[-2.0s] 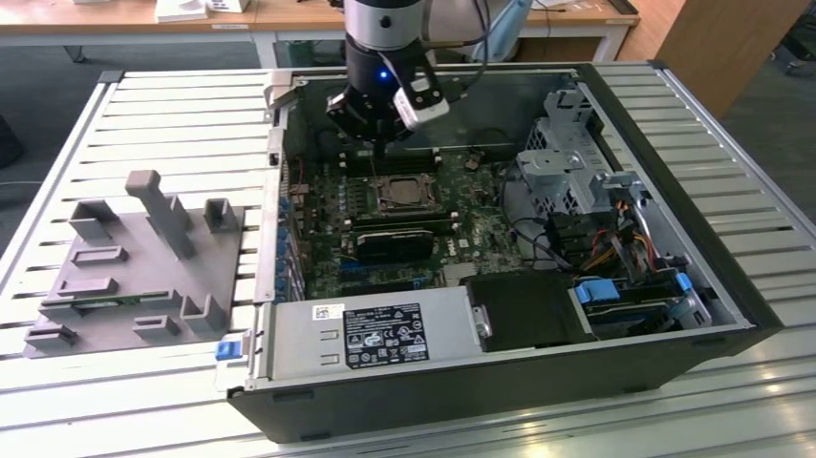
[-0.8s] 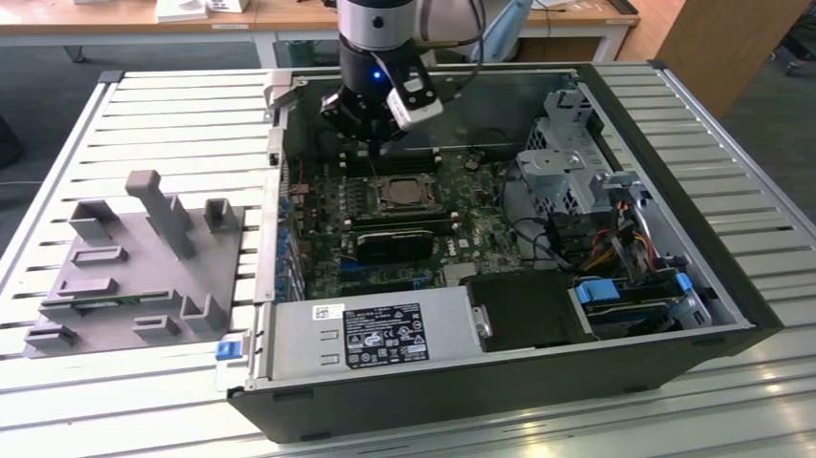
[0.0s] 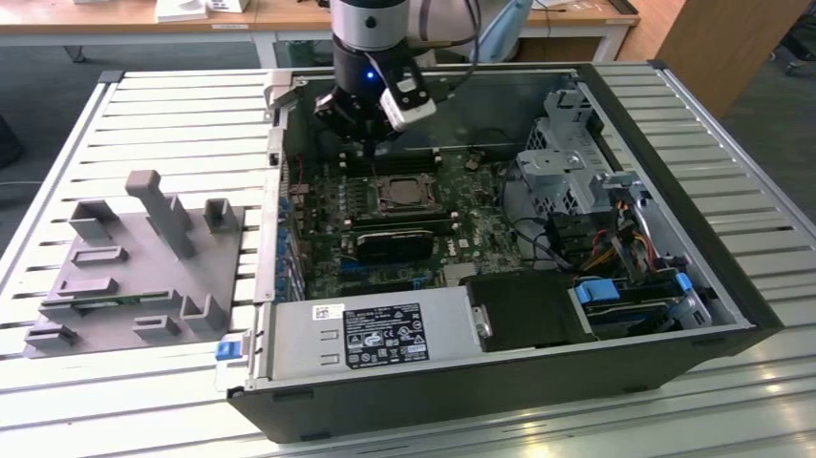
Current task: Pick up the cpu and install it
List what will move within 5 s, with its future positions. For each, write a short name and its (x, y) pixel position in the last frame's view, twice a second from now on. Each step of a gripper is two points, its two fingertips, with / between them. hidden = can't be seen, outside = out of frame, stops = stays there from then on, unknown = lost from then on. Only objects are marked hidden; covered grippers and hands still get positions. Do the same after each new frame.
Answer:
thin metal socket lever: (374, 164) (373, 164) (372, 163) (372, 163) (372, 163) (372, 163) (373, 162) (375, 161) (377, 160) (388, 164) (398, 168)
gripper: (371, 173)/(370, 173) (367, 173)/(366, 173) (364, 169)/(363, 169) (361, 165)/(360, 165) (360, 163)/(360, 163) (361, 163)/(361, 163) (364, 163)/(363, 163) (369, 163)/(369, 163) (374, 162)/(374, 162) (381, 162)/(381, 162) (387, 161)/(386, 161)

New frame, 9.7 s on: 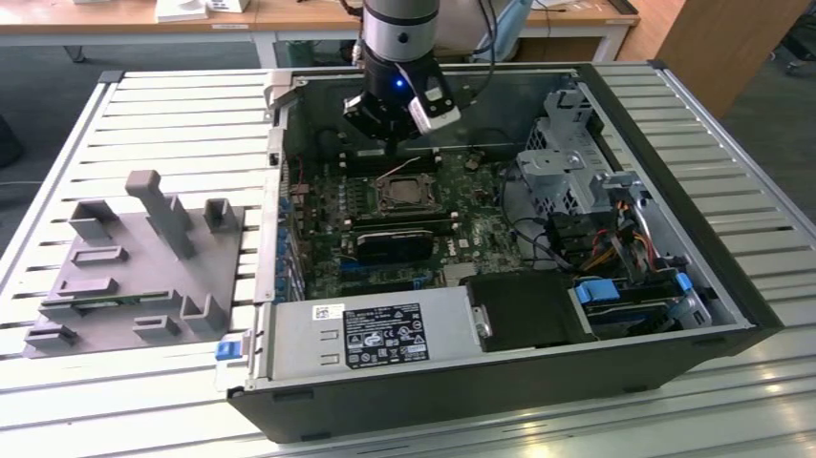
gripper: (392, 167)/(391, 167) (394, 168)/(394, 168) (398, 170)/(397, 170) (401, 170)/(401, 170) (402, 170)/(402, 170) (404, 169)/(404, 169) (407, 171)/(407, 171) (408, 173)/(408, 173) (411, 176)/(410, 176) stops

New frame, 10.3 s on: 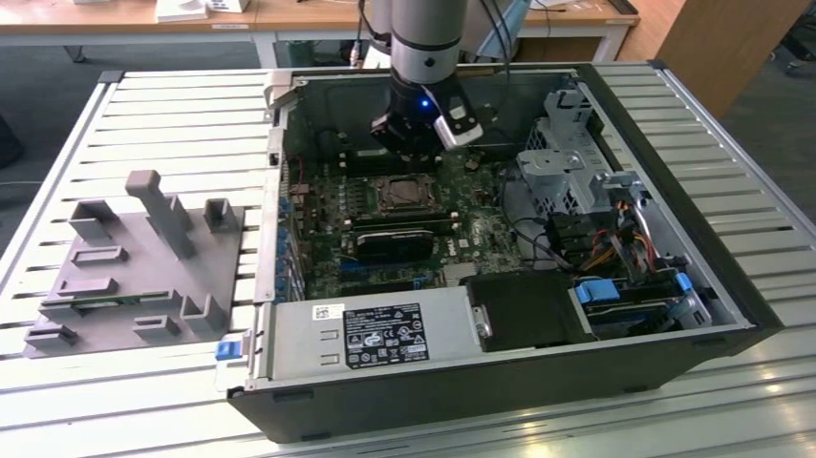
gripper: (414, 180)/(414, 180) (415, 183)/(415, 183) (416, 186)/(415, 186) (416, 185)/(416, 185) (417, 176)/(417, 176) (418, 170)/(417, 170) (420, 177)/(419, 177) (422, 188)/(422, 188) (421, 193)/(421, 193) (422, 200)/(422, 200) (418, 204)/(418, 204)

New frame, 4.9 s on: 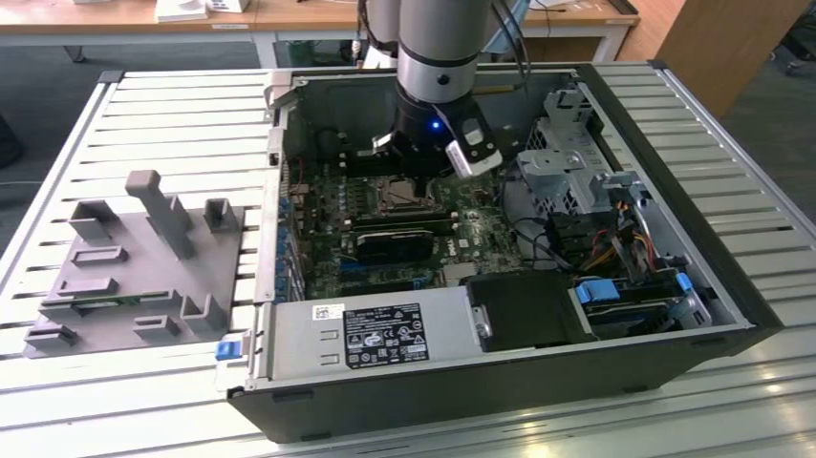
gripper: (420, 204)/(420, 204) (413, 206)/(413, 206) (407, 209)/(407, 209) (403, 211)/(403, 211) (403, 216)/(402, 216) (402, 219)/(401, 219) (402, 219)/(401, 219) (397, 217)/(396, 217) (393, 221)/(392, 221) (387, 224)/(387, 224) (386, 223)/(386, 223)

